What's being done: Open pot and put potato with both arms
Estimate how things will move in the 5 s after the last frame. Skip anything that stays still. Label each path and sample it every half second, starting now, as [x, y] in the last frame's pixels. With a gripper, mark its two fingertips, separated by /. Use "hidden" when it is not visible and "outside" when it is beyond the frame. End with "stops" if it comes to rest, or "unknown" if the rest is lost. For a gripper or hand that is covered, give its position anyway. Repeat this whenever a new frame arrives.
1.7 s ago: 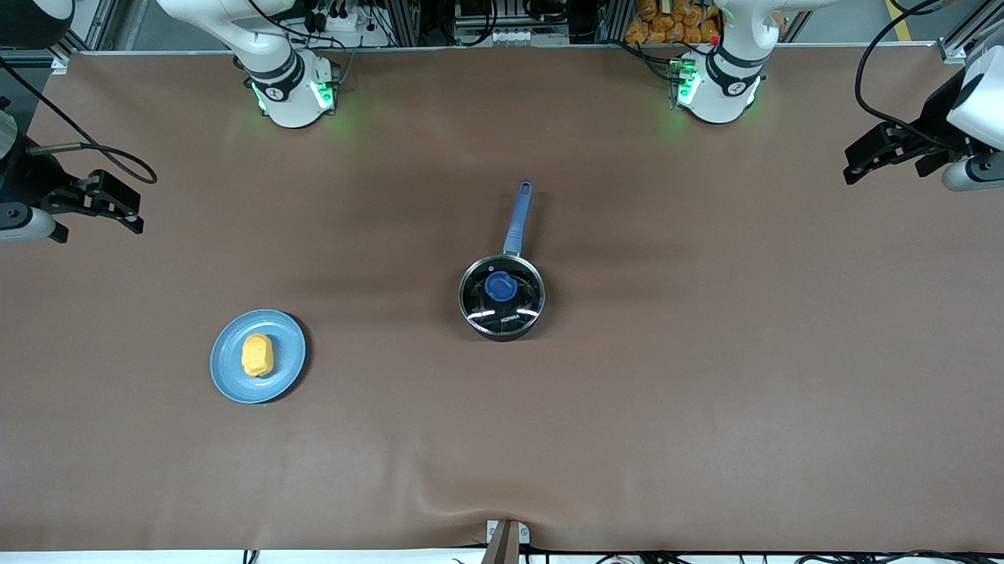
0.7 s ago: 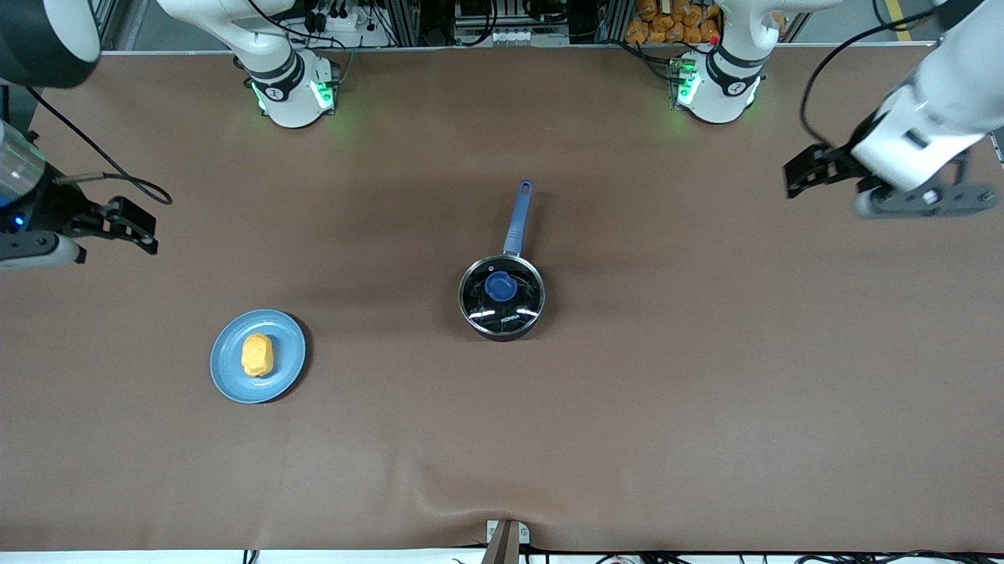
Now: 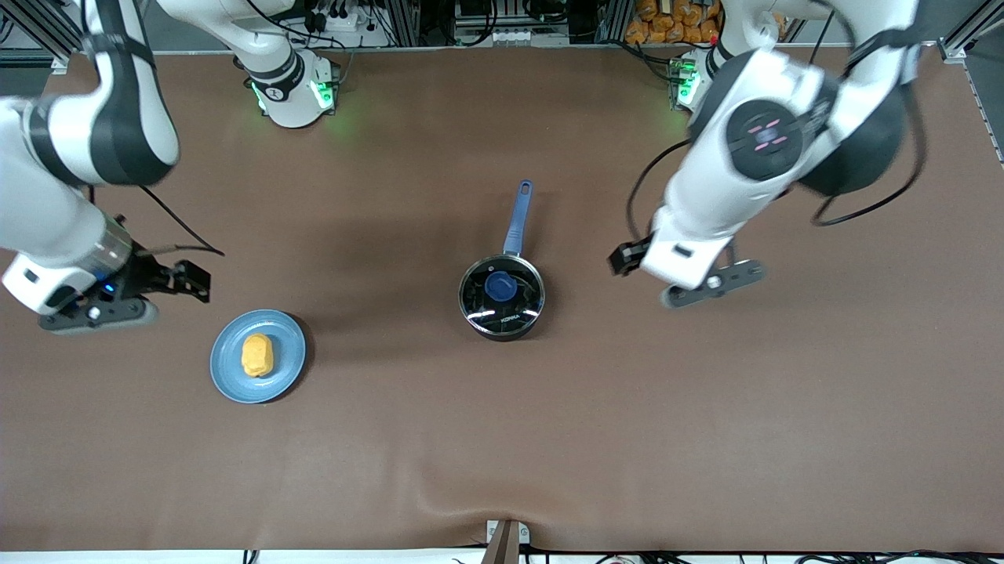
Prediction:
yellow potato: [257, 356] [257, 356] [257, 356] [257, 356] [258, 359] [252, 360] [213, 332] [162, 276] [136, 246] stops
robot's left gripper: [629, 269]/[682, 252] [558, 296]/[602, 270] [519, 306]/[554, 274] [505, 300]/[536, 266] [496, 302]/[525, 269] [491, 307]/[519, 274] [489, 307]/[517, 274] [488, 305]/[516, 273] [486, 303]/[513, 272] [487, 302]/[513, 275] [490, 299]/[509, 280]
robot's right gripper: [147, 305]/[203, 297] [192, 332]/[240, 326] [221, 341]/[264, 336] [230, 348]/[273, 342] [241, 355]/[279, 350] [248, 356]/[272, 353] [210, 334]/[237, 331] [157, 266]/[189, 262] [133, 242]/[167, 237] stops

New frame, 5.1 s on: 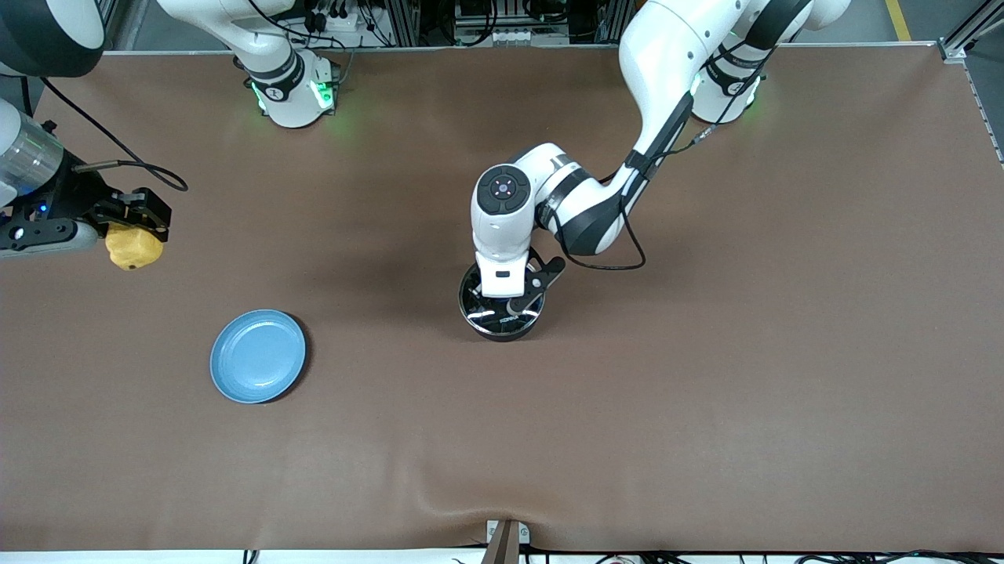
yellow potato: [133, 244] [133, 244] [211, 260] [295, 277] [378, 294] [423, 295] [464, 293] [504, 292] [509, 295] stops
glass lid with blue knob: [502, 295] [506, 293] [583, 294] [664, 296] [745, 298] [753, 301] [753, 306] stops
robot's left gripper: [490, 299]/[509, 280] [494, 296]/[514, 276] [553, 286]/[578, 265] [657, 297]/[686, 278] [740, 302]/[771, 287] [774, 317]/[802, 308] [759, 310]/[784, 303] [749, 310]/[773, 303] [743, 311]/[774, 303] [748, 317]/[790, 308] [808, 300]/[862, 289]
robot's right gripper: [134, 242]/[167, 237] [134, 241]/[168, 237] [144, 242]/[178, 237] [253, 243]/[288, 240] [365, 285]/[397, 283] [447, 299]/[474, 296] [472, 288]/[498, 285] [495, 285]/[519, 282] [496, 292]/[519, 289] [495, 297]/[518, 294] [490, 299]/[519, 296]

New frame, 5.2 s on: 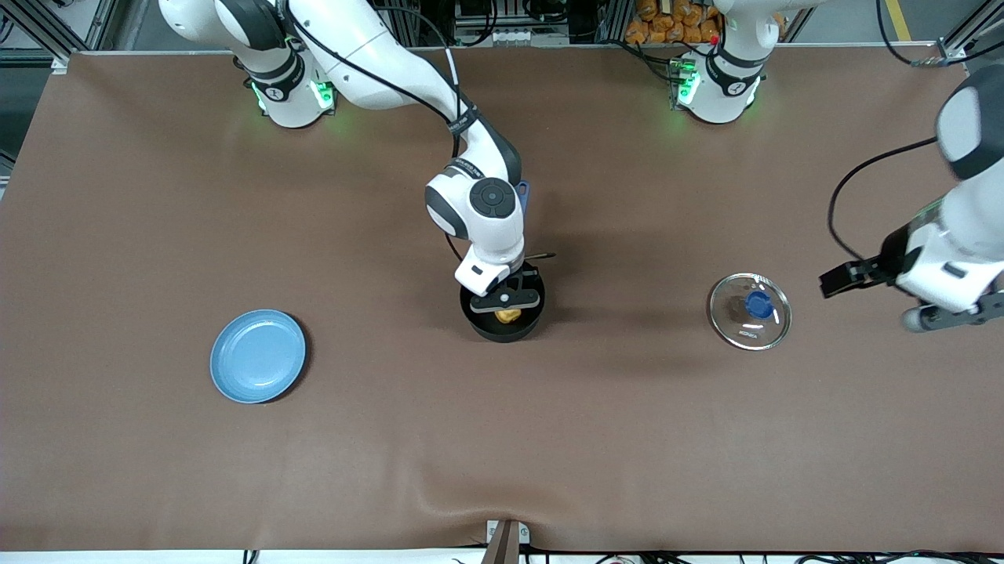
robot's left gripper: [828, 293]/[885, 280] [844, 254]/[908, 243] [825, 236]/[889, 226] [825, 227]/[889, 217] [826, 227]/[890, 218] [840, 226]/[905, 221] [841, 217]/[908, 214] stops
robot's right gripper: [489, 300]/[520, 297] [487, 305]/[519, 302] [458, 287]/[494, 284] [340, 238]/[383, 236] [159, 211]/[215, 203] [5, 211]/[75, 200] outside/[37, 198] outside/[41, 198] [4, 196]/[72, 186] [16, 207]/[84, 197] [31, 216]/[96, 206]

